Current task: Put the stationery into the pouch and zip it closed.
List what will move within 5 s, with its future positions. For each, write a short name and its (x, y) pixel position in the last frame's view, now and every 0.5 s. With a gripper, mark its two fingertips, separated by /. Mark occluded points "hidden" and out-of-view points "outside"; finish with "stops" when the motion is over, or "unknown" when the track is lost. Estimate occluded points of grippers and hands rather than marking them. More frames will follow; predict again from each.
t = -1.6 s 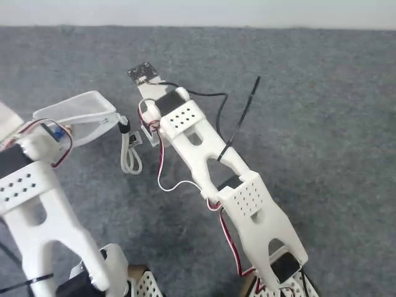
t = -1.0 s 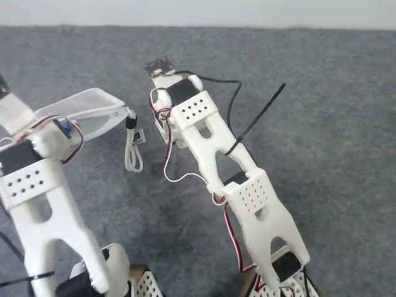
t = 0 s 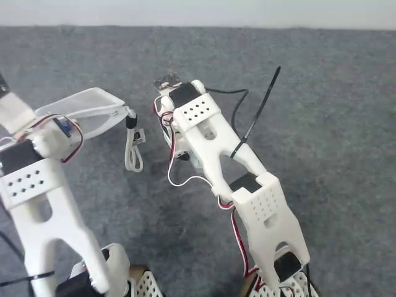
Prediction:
translucent mesh zipper pouch: (80, 115) (80, 115) (80, 115) (84, 115) (108, 112) (151, 121) (168, 125) stops
green and white glue stick: (193, 158) (191, 161) (189, 163) (194, 165) (214, 137) (217, 129) (201, 118) (171, 105) (173, 111) (161, 132) (160, 130)
left gripper: (51, 126)/(54, 129) (51, 126)/(54, 129) (51, 126)/(54, 129) (54, 126)/(57, 129) (80, 121)/(83, 124) (118, 126)/(120, 129) (132, 128)/(133, 131) (130, 128)/(131, 132) (127, 127)/(128, 131) stops
right gripper: (183, 160)/(204, 149) (182, 159)/(198, 151) (180, 159)/(192, 153) (183, 160)/(196, 154) (205, 131)/(218, 126) (207, 130)/(227, 124) (189, 120)/(212, 113) (158, 105)/(182, 97) (163, 110)/(182, 100) (167, 114)/(197, 93) (168, 116)/(192, 98)

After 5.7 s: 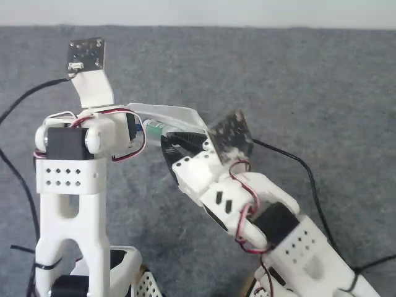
translucent mesh zipper pouch: (166, 126) (165, 124) (165, 123) (165, 124) (165, 124) (165, 124) (165, 125) (165, 126) (165, 126) (165, 127) (194, 134)
left gripper: (126, 127)/(127, 131) (127, 127)/(128, 131) (127, 127)/(129, 131) (126, 127)/(127, 131) (126, 127)/(127, 131) (126, 127)/(127, 131) (126, 127)/(127, 131) (126, 127)/(127, 131) (128, 127)/(129, 130) (131, 126)/(132, 129) (182, 125)/(188, 133)
right gripper: (162, 135)/(168, 133) (164, 128)/(169, 126) (181, 131)/(186, 128) (202, 140)/(208, 137) (206, 151)/(215, 146) (202, 154)/(222, 142) (198, 145)/(219, 132) (197, 143)/(211, 135) (196, 158)/(206, 149) (194, 175)/(202, 164) (192, 199)/(200, 187)

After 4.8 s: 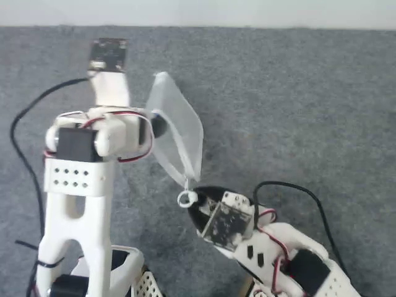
translucent mesh zipper pouch: (175, 129) (222, 141) (247, 144) (257, 140) (263, 139) (269, 138) (264, 131) (260, 126) (256, 121) stops
left gripper: (160, 118)/(164, 123) (215, 136)/(223, 148) (224, 146)/(234, 161) (202, 150)/(212, 167) (222, 148)/(232, 164) (243, 146)/(252, 160) (246, 144)/(251, 150) (242, 139)/(245, 142) (235, 134)/(238, 137) stops
right gripper: (189, 199)/(195, 189) (196, 197)/(207, 185) (213, 187)/(225, 174) (236, 170)/(248, 160) (242, 169)/(255, 158) (249, 167)/(263, 156) (261, 157)/(275, 149) (276, 135)/(290, 132) (296, 122)/(303, 122) (292, 129)/(307, 127) (278, 134)/(295, 129)

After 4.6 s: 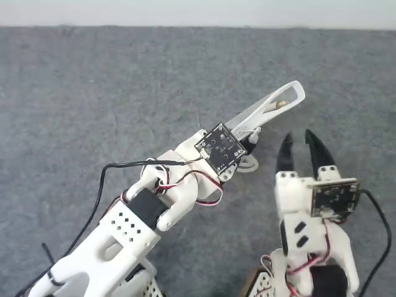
right gripper: (290, 132)/(308, 129) (275, 134)/(292, 130) (260, 136)/(277, 130) (246, 139)/(261, 130) (259, 129)/(273, 122) (272, 120)/(285, 114) (284, 112)/(296, 107) (296, 105)/(308, 100) (310, 95)/(322, 92) (317, 89)/(330, 87) (325, 84)/(338, 84)

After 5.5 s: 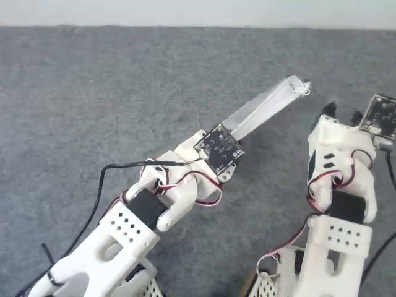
translucent mesh zipper pouch: (256, 116) (255, 117) (217, 88) (151, 87) (170, 96) (177, 102) (184, 107) (203, 160) (207, 173) stops
left gripper: (233, 134)/(236, 137) (233, 134)/(236, 137) (195, 110)/(200, 111) (137, 95)/(144, 96) (161, 101)/(170, 103) (166, 107)/(188, 111) (171, 113)/(205, 119) (168, 114)/(206, 120) (160, 105)/(171, 106) (150, 98)/(154, 98) (120, 105)/(124, 105)
right gripper: (334, 103)/(358, 111) (297, 112)/(322, 116) (293, 114)/(315, 116) (292, 113)/(314, 115) (292, 113)/(314, 115) (292, 113)/(314, 115) (292, 113)/(314, 115) (292, 114)/(314, 117) (291, 114)/(299, 116) (297, 112)/(302, 113) (297, 118)/(302, 118)

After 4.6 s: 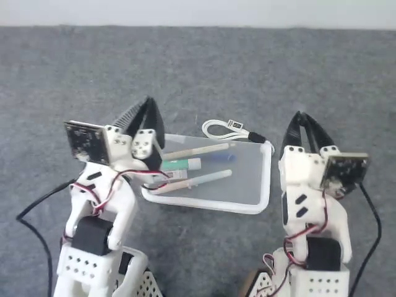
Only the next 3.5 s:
left gripper: (148, 97)/(152, 97) (113, 107)/(118, 107) (106, 121)/(110, 121) (107, 141)/(111, 141) (112, 153)/(116, 153) (119, 186)/(125, 187) stops
right gripper: (299, 111)/(303, 112) (297, 119)/(302, 120) (292, 132)/(299, 132) (287, 150)/(298, 150) (282, 173)/(288, 174) (278, 204)/(284, 204) stops

